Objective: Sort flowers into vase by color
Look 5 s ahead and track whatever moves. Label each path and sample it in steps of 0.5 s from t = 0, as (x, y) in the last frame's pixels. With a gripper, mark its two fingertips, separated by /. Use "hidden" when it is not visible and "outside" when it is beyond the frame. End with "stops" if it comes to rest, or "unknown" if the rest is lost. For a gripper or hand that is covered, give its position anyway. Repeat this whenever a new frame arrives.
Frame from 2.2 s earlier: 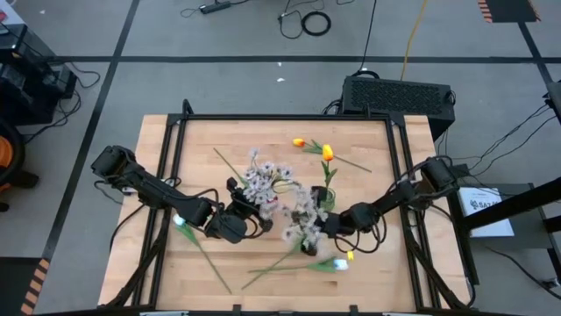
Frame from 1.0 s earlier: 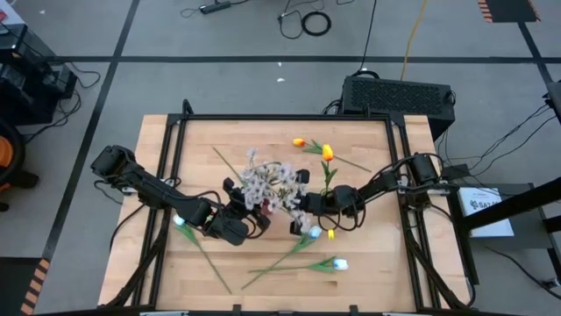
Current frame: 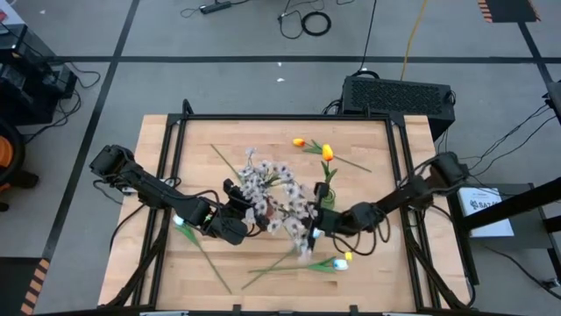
white blossom branch: (286, 216) (303, 244) (299, 227) (312, 201) (290, 209) (282, 206) (278, 201) (272, 198) (279, 199) (280, 204) (280, 206)
robot's right gripper: (285, 208)/(285, 208) (301, 227)/(301, 227) (294, 216)/(294, 216) (300, 209)/(300, 209) (280, 211)/(280, 211) (277, 202)/(277, 202) (276, 200)/(276, 200) (275, 201)/(275, 201) (275, 202)/(275, 198) (276, 206)/(277, 195) (280, 208)/(282, 196)

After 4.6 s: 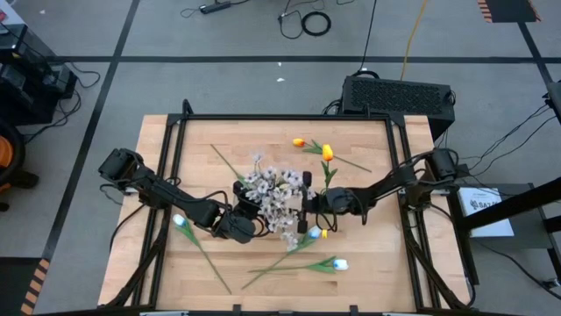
white blossom branch: (280, 205) (280, 207) (282, 208) (287, 206) (286, 202) (286, 200) (284, 201) (278, 201) (273, 199) (272, 197) (277, 193)
robot's left gripper: (275, 189)/(278, 192) (275, 192)/(278, 195) (274, 190)/(279, 196) (272, 191)/(279, 199) (262, 190)/(272, 204) (255, 202)/(262, 221) (250, 199)/(258, 212) (257, 213)/(263, 225) stops

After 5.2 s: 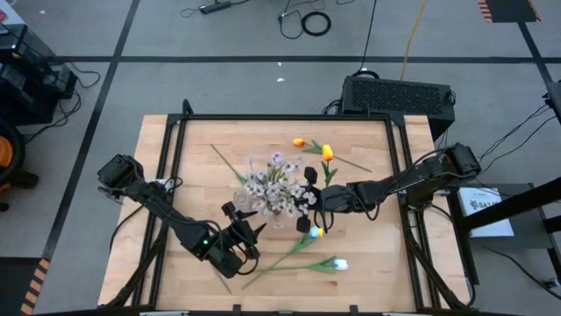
robot's left gripper: (260, 212)/(266, 223) (263, 203)/(269, 214) (266, 200)/(272, 212) (268, 199)/(273, 210) (267, 198)/(273, 209) (270, 197)/(275, 208) (270, 197)/(275, 208) (269, 200)/(274, 212) (263, 208)/(267, 222) (253, 216)/(256, 230) (244, 217)/(249, 231)
robot's right gripper: (280, 197)/(280, 197) (280, 196)/(280, 196) (280, 198)/(280, 198) (280, 200)/(280, 200) (280, 198)/(280, 198) (282, 198)/(282, 198) (283, 198)/(283, 198) (283, 205)/(285, 196) (290, 213)/(292, 202) (312, 215)/(313, 203) (334, 224)/(336, 211)

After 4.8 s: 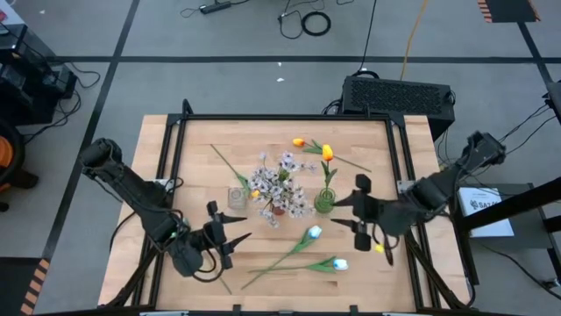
robot's left gripper: (248, 219)/(251, 233) (245, 214)/(250, 228) (260, 209)/(266, 221) (260, 201)/(266, 214) (266, 204)/(272, 216) (265, 200)/(273, 211) (266, 200)/(273, 211) (269, 196)/(275, 207) stops
robot's right gripper: (330, 220)/(331, 207) (326, 233)/(327, 220) (316, 249)/(317, 237) (314, 255)/(315, 244) (299, 233)/(302, 222) (289, 217)/(291, 209) (284, 206)/(285, 200) (285, 202)/(287, 194) (286, 207)/(288, 199) (283, 206)/(286, 195) (283, 199)/(284, 197)

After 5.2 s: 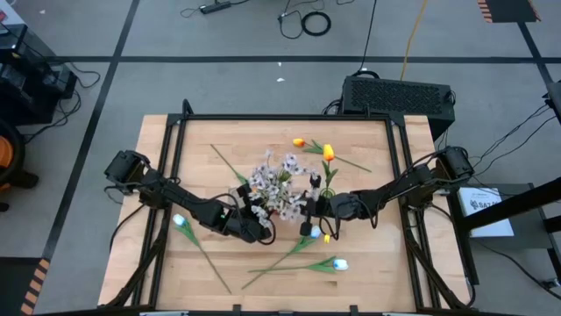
robot's left gripper: (270, 197)/(275, 208) (270, 197)/(275, 208) (271, 197)/(275, 209) (272, 197)/(276, 209) (273, 197)/(277, 208) (273, 197)/(277, 208) (273, 197)/(277, 208) (273, 197)/(277, 209) (270, 207)/(273, 220) (268, 213)/(271, 226) (262, 228)/(263, 242)
robot's right gripper: (283, 199)/(283, 198) (283, 197)/(283, 197) (283, 200)/(283, 197) (282, 201)/(283, 196) (282, 198)/(282, 198) (283, 198)/(283, 198) (284, 199)/(284, 199) (284, 200)/(285, 195) (296, 206)/(297, 198) (308, 217)/(308, 208) (334, 222)/(333, 213)

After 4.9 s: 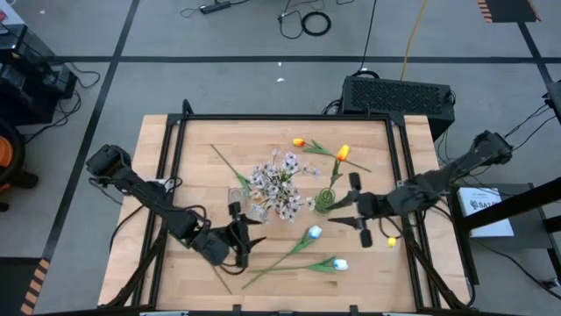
yellow-orange tulip: (326, 153) (326, 153) (326, 153) (326, 153) (326, 153) (326, 153) (326, 153) (326, 152) (329, 146) (341, 121) (375, 102)
robot's left gripper: (264, 223)/(266, 237) (250, 218)/(254, 233) (233, 188)/(241, 201) (220, 161)/(226, 175) (221, 152)/(228, 165) (222, 152)/(229, 165) stops
robot's right gripper: (327, 221)/(325, 211) (350, 210)/(350, 201) (360, 180)/(364, 173) (354, 165)/(358, 158) (343, 146)/(347, 141) (340, 161)/(342, 156) (338, 159)/(341, 153) (340, 161)/(342, 157) (344, 156)/(344, 155) (348, 133)/(348, 133) (373, 123)/(373, 123)

